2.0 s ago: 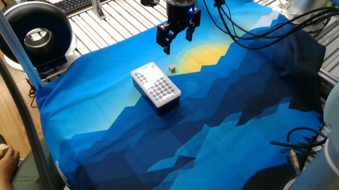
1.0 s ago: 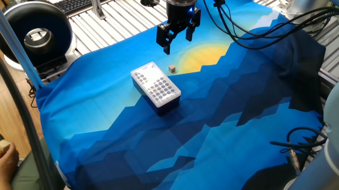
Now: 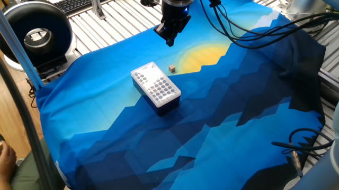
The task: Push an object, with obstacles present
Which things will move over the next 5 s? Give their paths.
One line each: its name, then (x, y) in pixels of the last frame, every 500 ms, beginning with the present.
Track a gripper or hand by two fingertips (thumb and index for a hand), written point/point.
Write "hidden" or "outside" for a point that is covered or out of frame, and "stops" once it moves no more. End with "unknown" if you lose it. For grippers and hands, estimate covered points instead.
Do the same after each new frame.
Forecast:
hand: (3, 141)/(1, 145) (2, 145)/(4, 146) (4, 144)/(1, 145) (11, 147)/(1, 145) stops
gripper: (167, 44)/(167, 44) (166, 44)/(166, 44) (166, 44)/(166, 44) (166, 44)/(166, 44) (166, 44)/(166, 44) (166, 43)/(166, 43) (166, 43)/(166, 43) (167, 43)/(167, 43) (168, 44)/(168, 44) (180, 56)/(180, 55) (185, 59)/(185, 58)

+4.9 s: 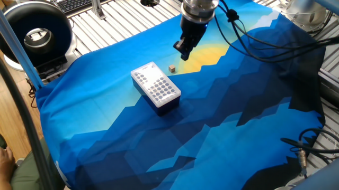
gripper: (182, 59)/(182, 58) (189, 58)/(189, 57) (194, 57)/(194, 57) (193, 59)/(193, 59) (192, 58)/(192, 57) (194, 57)/(194, 57) (188, 58)/(188, 58) (178, 62)/(179, 62) (179, 65)/(179, 65) (170, 66)/(170, 66) (164, 67)/(164, 67)

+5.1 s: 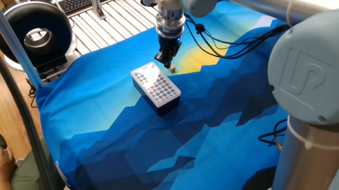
small wooden cube: (172, 69) (172, 69) (172, 69) (172, 69) (172, 69) (172, 69) (172, 69) (169, 67) (165, 64) (160, 62) (156, 61)
gripper: (165, 67)/(165, 67) (168, 69)/(169, 68) (172, 70)/(172, 69) (176, 69)/(176, 69) (179, 72)/(179, 72) (177, 74)/(177, 74) (175, 72)/(175, 72) (172, 69)/(172, 69) (166, 66)/(167, 66) (161, 64)/(161, 64) (158, 63)/(159, 63)

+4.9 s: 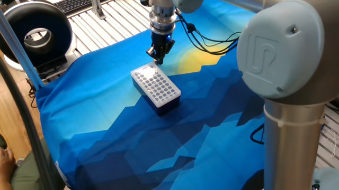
small wooden cube: (156, 61) (156, 61) (156, 61) (156, 61) (156, 61) (155, 61) (155, 62) (155, 62) (153, 63) (147, 65) (142, 68)
gripper: (158, 63)/(158, 63) (163, 59)/(163, 59) (163, 57)/(164, 57) (166, 57)/(166, 56) (164, 56)/(164, 56) (157, 59)/(157, 59) (154, 60)/(154, 60) (155, 61)/(155, 61) (153, 63)/(154, 63) (149, 65)/(149, 65) (143, 67)/(144, 67)

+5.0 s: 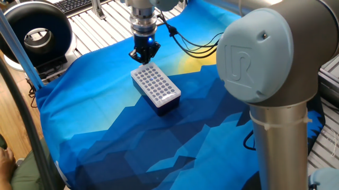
small wooden cube: (142, 68) (136, 71) (130, 73) (126, 77) (123, 80) (121, 82) stops
gripper: (143, 67)/(143, 67) (137, 70)/(137, 70) (132, 72)/(132, 72) (127, 76)/(127, 76) (124, 80)/(124, 80) (123, 83)/(123, 83) (125, 76)/(125, 76) (125, 71)/(126, 71) (128, 67)/(128, 67) (126, 68)/(126, 68) (123, 70)/(123, 70)

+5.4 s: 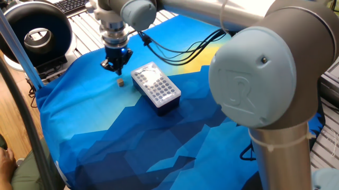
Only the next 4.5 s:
small wooden cube: (121, 82) (121, 82) (123, 84) (127, 89) (129, 92) (130, 94) (131, 95) (131, 95) (133, 99) (136, 103)
blue box with translucent lid: (156, 88) (156, 88) (156, 88) (158, 90) (162, 92) (163, 93) (163, 93) (163, 93) (165, 96) (168, 99)
hand: (8, 148)/(1, 148) (8, 148)/(1, 148) (8, 148)/(1, 148) (9, 149)/(1, 148) (9, 149)/(1, 148) (9, 149)/(1, 148) (9, 149)/(1, 148) (9, 149)/(1, 148) (62, 142)/(65, 142) (127, 134)/(145, 133)
gripper: (116, 74)/(116, 74) (112, 78)/(112, 78) (116, 82)/(116, 82) (121, 84)/(122, 84) (123, 89)/(124, 89) (122, 93)/(122, 93) (123, 93)/(124, 93) (124, 86)/(124, 86) (130, 93)/(130, 93) (131, 100)/(131, 100)

